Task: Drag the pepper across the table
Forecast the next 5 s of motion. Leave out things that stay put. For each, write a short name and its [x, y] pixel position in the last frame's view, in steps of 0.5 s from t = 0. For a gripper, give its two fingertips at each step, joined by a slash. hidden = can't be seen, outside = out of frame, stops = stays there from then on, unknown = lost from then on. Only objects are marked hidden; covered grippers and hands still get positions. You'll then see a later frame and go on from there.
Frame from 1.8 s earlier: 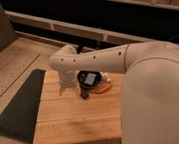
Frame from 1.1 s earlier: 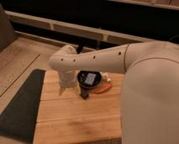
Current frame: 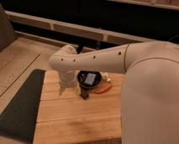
robot's right gripper: [62, 95]/[80, 93] [64, 94]/[81, 92] [74, 82]/[90, 79] [75, 81]/[90, 79] [87, 78]/[102, 79] [90, 76]/[104, 81] [91, 77]/[105, 81] [91, 77]/[105, 81] [91, 76]/[105, 80] [99, 66]/[112, 74] [110, 68]/[124, 77]

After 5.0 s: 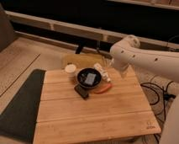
red chili pepper: [104, 89] [104, 89] [104, 89] [104, 89] [104, 89] [104, 89] [104, 89] [104, 90] [107, 91] [107, 92] [114, 92]
robot's right gripper: [110, 68]/[124, 77] [107, 73]/[120, 81] [106, 76]/[119, 83] [108, 81]/[120, 89] [108, 82]/[120, 90] [108, 83]/[120, 91] [106, 85]/[117, 92] [106, 87]/[116, 94] [110, 89]/[113, 90] [114, 90]/[114, 91] [125, 91]/[126, 92]

